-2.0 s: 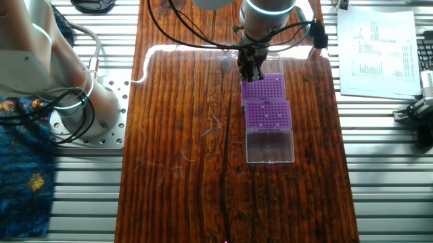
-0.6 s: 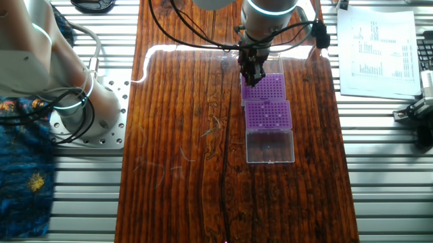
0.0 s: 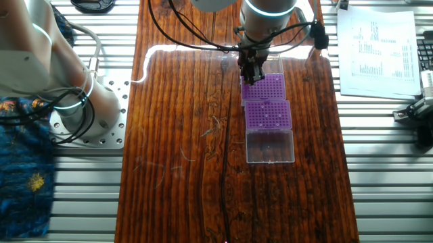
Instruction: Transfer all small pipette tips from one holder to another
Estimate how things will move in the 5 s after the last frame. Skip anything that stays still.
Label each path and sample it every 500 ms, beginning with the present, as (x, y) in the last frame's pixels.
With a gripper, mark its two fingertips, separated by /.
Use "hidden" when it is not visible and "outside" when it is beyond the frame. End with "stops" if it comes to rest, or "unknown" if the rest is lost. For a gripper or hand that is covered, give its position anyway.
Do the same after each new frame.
small clear pipette tip: (249, 82) (249, 82) (249, 82) (249, 82) (249, 81) (249, 80) (253, 80) (258, 81) (263, 92) (268, 100) (272, 100)
gripper: (245, 78)/(247, 84) (244, 79)/(246, 84) (245, 79)/(246, 84) (245, 79)/(246, 85) (245, 80)/(246, 83) (246, 80)/(246, 81) (247, 78)/(247, 79) (254, 79)/(255, 79) (261, 95)/(261, 95) (264, 104)/(264, 104) (271, 101)/(272, 101)

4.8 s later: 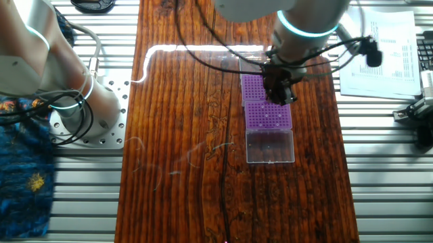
small clear pipette tip: (272, 99) (272, 101) (268, 104) (261, 108) (257, 110) (258, 109) (256, 111) (254, 112) stops
gripper: (269, 101)/(270, 101) (269, 102)/(269, 102) (268, 104)/(268, 105) (260, 108)/(261, 109) (255, 109)/(256, 110) (259, 108)/(260, 109) (257, 110)/(258, 111) (255, 112)/(256, 112) stops

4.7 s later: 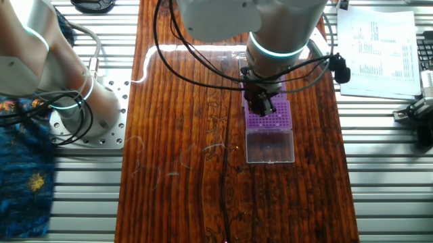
gripper: (253, 110)/(253, 111) (253, 110)/(253, 111) (254, 107)/(257, 113) (265, 94)/(268, 100) (279, 80)/(283, 86) (287, 76)/(290, 81) (285, 75)/(287, 79) (283, 78)/(284, 80) (278, 76)/(281, 81) stops

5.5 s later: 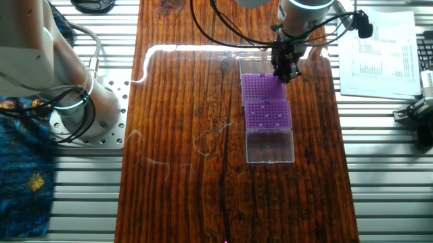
small clear pipette tip: (277, 79) (277, 79) (278, 78) (280, 76) (281, 75) (283, 81) (282, 86) (282, 92) (281, 99) stops
gripper: (278, 79)/(279, 81) (277, 78)/(280, 83) (278, 80)/(278, 81) (279, 79)/(280, 79) (282, 75)/(282, 76) (283, 82)/(284, 83) (282, 96)/(283, 96) (282, 100)/(282, 101) stops

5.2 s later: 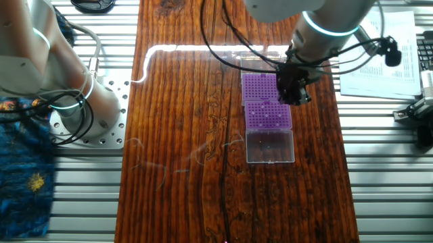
small clear pipette tip: (281, 101) (280, 103) (280, 104) (280, 104) (280, 106) (280, 107) stops
gripper: (282, 102)/(283, 102) (281, 104)/(281, 105) (281, 105)/(282, 105) (282, 104)/(283, 104) (282, 104)/(283, 105) (282, 105)/(282, 106) (281, 103)/(283, 107) (280, 102)/(283, 108) (281, 97)/(281, 98) (274, 92)/(274, 92) (269, 86)/(269, 86)

